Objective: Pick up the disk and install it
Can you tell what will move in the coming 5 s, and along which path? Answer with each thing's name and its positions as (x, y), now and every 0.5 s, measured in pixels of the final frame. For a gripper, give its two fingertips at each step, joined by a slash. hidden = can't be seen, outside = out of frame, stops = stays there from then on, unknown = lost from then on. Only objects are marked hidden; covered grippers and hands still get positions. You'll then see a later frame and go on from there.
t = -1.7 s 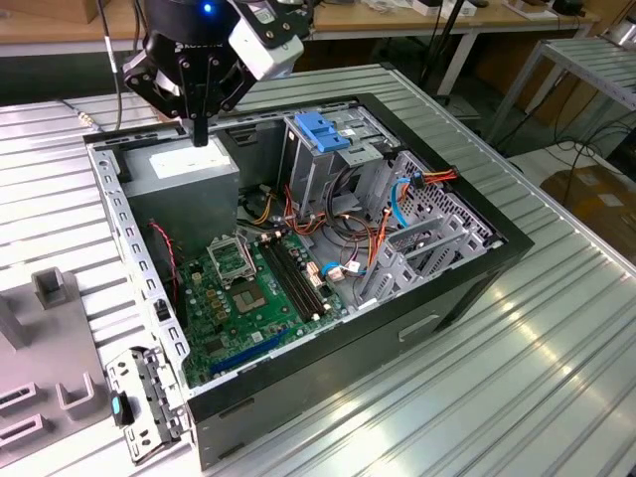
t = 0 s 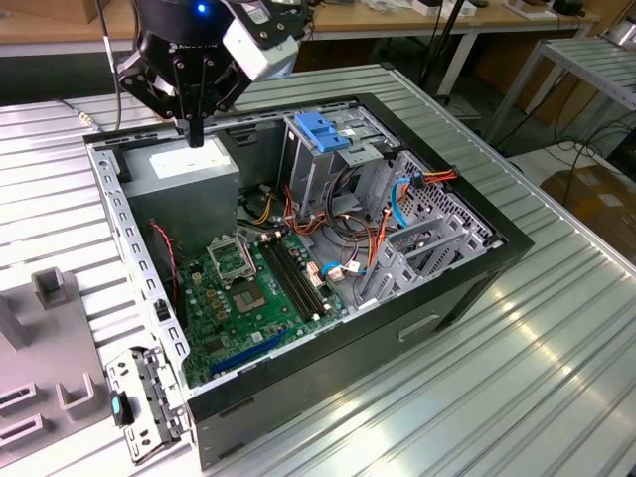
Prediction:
gripper: (200, 146)/(200, 146) (199, 146)/(199, 146) (198, 146)/(197, 146) (197, 146)/(196, 146) (195, 147)/(195, 147) (194, 147)/(193, 147) (193, 147)/(192, 147) (191, 148)/(190, 148) (189, 148)/(188, 148) stops

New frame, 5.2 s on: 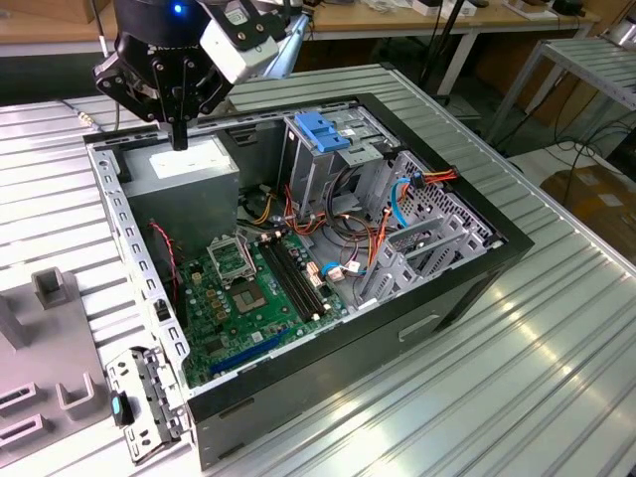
gripper: (185, 149)/(184, 149) (183, 149)/(182, 149) (181, 150)/(181, 150) (180, 150)/(179, 150) (178, 150)/(178, 150) (176, 151)/(175, 151) (173, 151)/(172, 152) (169, 152)/(169, 152) (166, 153)/(166, 153) stops

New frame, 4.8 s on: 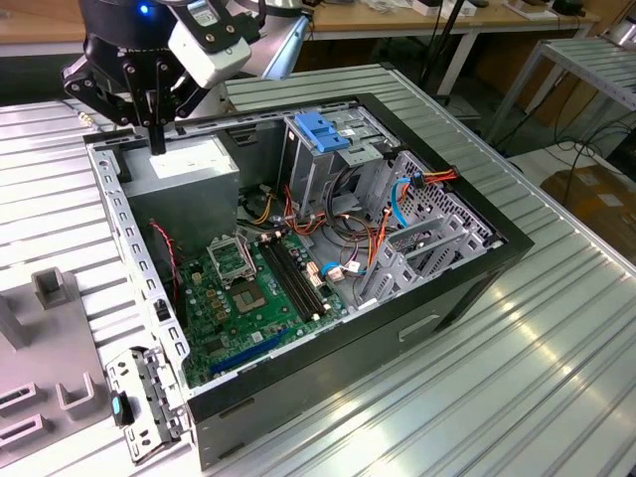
gripper: (163, 154)/(162, 154) (160, 154)/(159, 154) (157, 155)/(156, 155) (155, 155)/(154, 155) (153, 156)/(152, 156) (150, 156)/(149, 156) (148, 157)/(147, 157) (146, 157)/(145, 157) (144, 157)/(143, 158) stops

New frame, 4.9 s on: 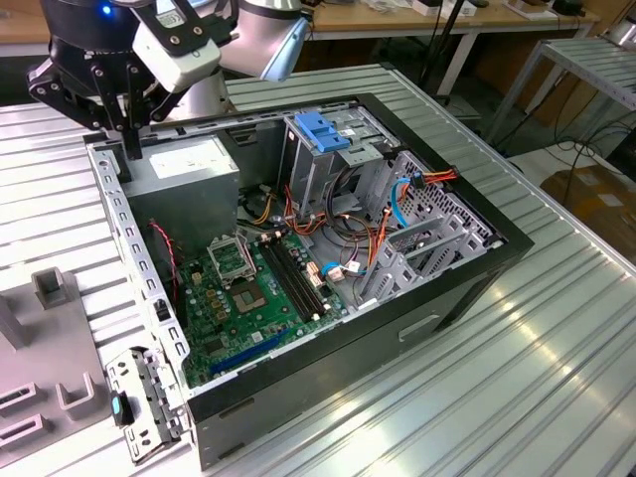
gripper: (140, 158)/(139, 158) (138, 159)/(137, 159) (136, 159)/(135, 159) (133, 160)/(132, 160) (131, 160)/(130, 160) (128, 161)/(128, 161) (126, 161)/(126, 161) (124, 162)/(123, 162) (122, 162)/(121, 162) (119, 163)/(119, 163) (116, 163)/(116, 163)

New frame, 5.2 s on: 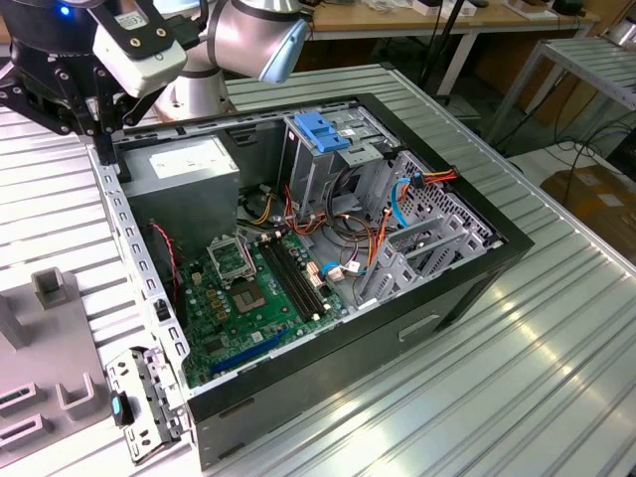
gripper: (115, 164)/(114, 164) (112, 164)/(111, 164) (109, 165)/(108, 165) (106, 165)/(105, 166) (104, 166)/(103, 166) (101, 166)/(101, 167) (99, 167)/(99, 167) (97, 167)/(96, 167) (94, 168)/(94, 168) (91, 168)/(91, 169) (87, 169)/(86, 170)

